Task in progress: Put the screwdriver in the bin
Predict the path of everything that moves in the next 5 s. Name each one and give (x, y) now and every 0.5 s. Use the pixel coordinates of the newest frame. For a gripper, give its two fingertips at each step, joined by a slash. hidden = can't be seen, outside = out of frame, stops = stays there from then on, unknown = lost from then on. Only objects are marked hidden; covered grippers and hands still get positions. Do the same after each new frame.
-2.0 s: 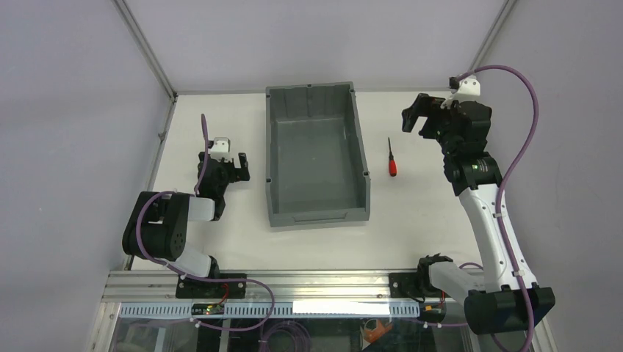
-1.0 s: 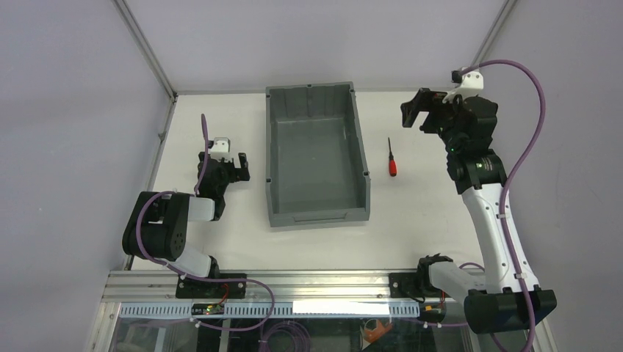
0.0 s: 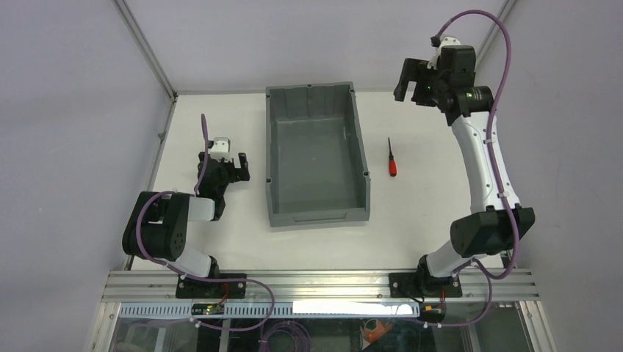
red-handled screwdriver: (391, 159) (391, 159) (391, 159) (391, 159) (392, 159) (393, 159) (393, 158) (399, 145) (398, 123) (386, 105) (357, 104)
right gripper: (398, 99)/(441, 108) (390, 116)/(429, 122) (384, 138)/(416, 142) (383, 156)/(407, 159) (385, 164)/(403, 166) (389, 166)/(397, 167) (389, 167)/(398, 167) (395, 155)/(404, 156) (392, 135)/(401, 136) (380, 118)/(390, 119) (352, 117)/(362, 119)

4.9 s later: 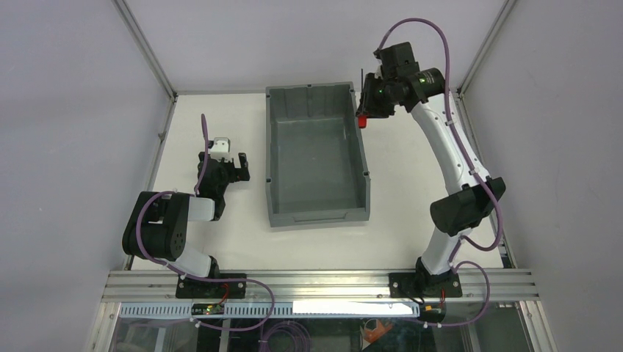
red-handled screwdriver: (362, 101) (330, 116) (316, 134) (314, 150) (315, 159) stops
right gripper: (357, 115)/(367, 117) (327, 130)/(336, 130) (313, 146)/(322, 145) (311, 160)/(319, 159) (312, 168)/(321, 167) (312, 169)/(321, 168) (310, 167)/(324, 166) (307, 160)/(328, 161) (314, 131)/(346, 134) (340, 112)/(380, 118) (378, 114)/(416, 124)

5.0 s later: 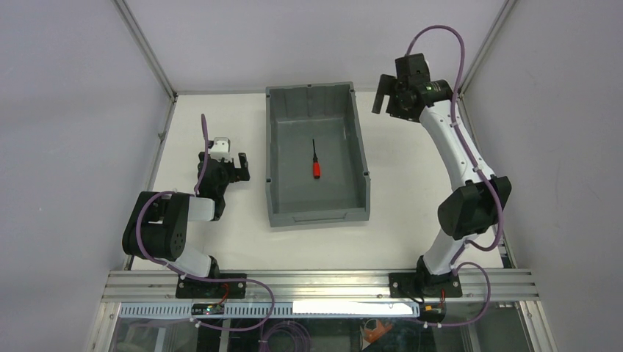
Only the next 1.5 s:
right gripper: (376, 112)/(415, 122) (392, 132)/(424, 142) (390, 143)/(420, 154) (387, 153)/(416, 162)

